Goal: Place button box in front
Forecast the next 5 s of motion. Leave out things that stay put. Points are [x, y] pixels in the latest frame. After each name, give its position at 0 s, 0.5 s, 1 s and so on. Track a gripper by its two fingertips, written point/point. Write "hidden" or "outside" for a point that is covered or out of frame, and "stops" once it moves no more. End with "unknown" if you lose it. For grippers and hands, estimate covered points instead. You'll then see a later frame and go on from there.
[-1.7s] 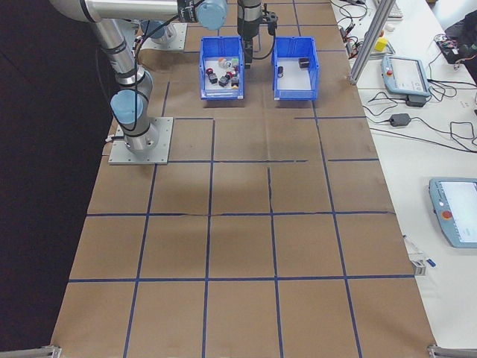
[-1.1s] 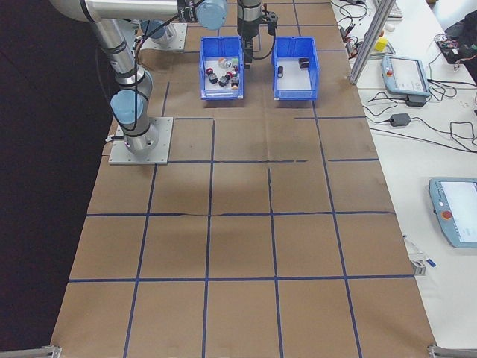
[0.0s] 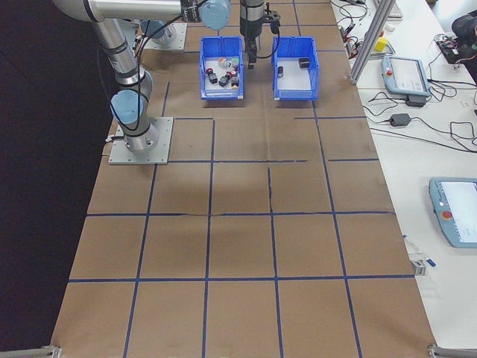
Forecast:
blue bin with two dark parts: [295, 68] [295, 68] [295, 68] [295, 68] [295, 68] [295, 68] [295, 68] [295, 68] [297, 68] [303, 64] [309, 71]
robot's left gripper: outside outside outside/[240, 1] [206, 9]/[222, 14] [188, 32]/[205, 35] [189, 41]/[205, 43] [189, 46]/[205, 48] [189, 50]/[205, 53] [194, 58]/[206, 60] [200, 62]/[200, 62] [202, 59]/[202, 59]
robot's right gripper: [248, 54]/[251, 69] [257, 58]/[267, 72] [267, 56]/[285, 64] [273, 47]/[293, 51] [276, 40]/[296, 41] [274, 46]/[293, 46] [271, 54]/[289, 54] [277, 58]/[284, 58] [278, 58]/[280, 58] [281, 54]/[283, 54] [290, 57]/[292, 57]

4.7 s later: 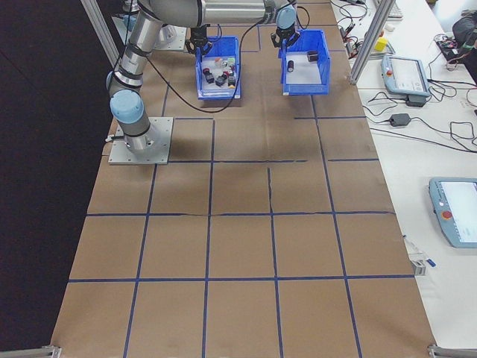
blue bin with push buttons: [218, 68] [229, 59] [241, 50] [254, 46] [270, 50] [286, 53] [298, 58] [301, 65] [299, 67] [297, 69] [296, 71]
blue bin with two dark parts: [305, 63] [311, 76] [318, 88] [316, 99] [305, 107] [293, 115] [285, 121] [282, 122] [280, 122] [278, 123] [272, 123]
robot's left gripper: [200, 62]/[200, 62] [207, 55]/[207, 55] [223, 37]/[223, 37] [242, 29]/[242, 29] [261, 33]/[261, 33] [271, 43]/[271, 43] [279, 51]/[279, 51] [282, 59]/[282, 59] [279, 61]/[279, 61] [276, 64]/[278, 63] [267, 62]/[284, 61]
robot's right gripper: [284, 53]/[286, 53] [294, 61]/[295, 61] [298, 72]/[299, 72] [291, 92]/[292, 92] [274, 103]/[276, 103] [261, 110]/[262, 110] [257, 110]/[258, 110] [255, 110]/[257, 110] [255, 110]/[257, 110] [254, 111]/[256, 110] [247, 110]/[248, 110]

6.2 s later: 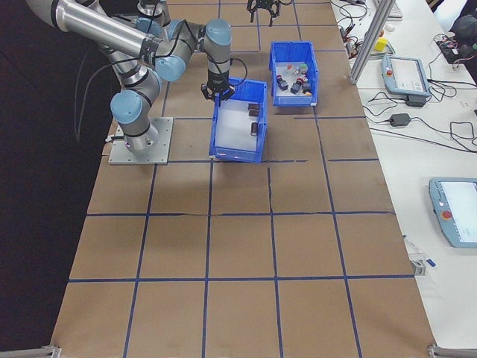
blue bin with two dark parts: [239, 120] [232, 106] [227, 93] [224, 81] stops
robot's left gripper: [253, 24]/[270, 27] [247, 1]/[256, 10] outside outside outside outside outside outside/[259, 0] stops
robot's right gripper: [218, 106]/[219, 106] [212, 94]/[213, 94] [208, 79]/[209, 79] [206, 69]/[208, 69] [205, 68]/[207, 68] [198, 68]/[212, 68] [197, 66]/[216, 64] [204, 54]/[223, 53] [210, 56]/[230, 59] [226, 59]/[244, 66] [257, 51]/[266, 63]

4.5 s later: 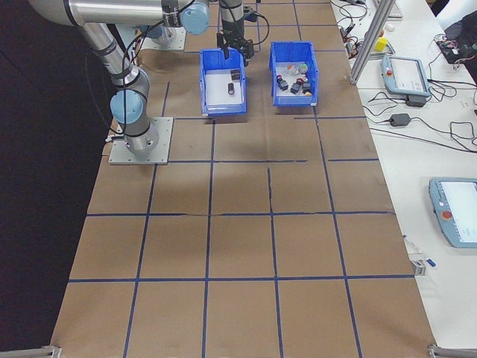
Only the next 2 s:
robot's right gripper: [228, 59]/[245, 66] [259, 50]/[267, 63] [271, 58]/[270, 72] [264, 57]/[261, 71] [263, 58]/[259, 72]

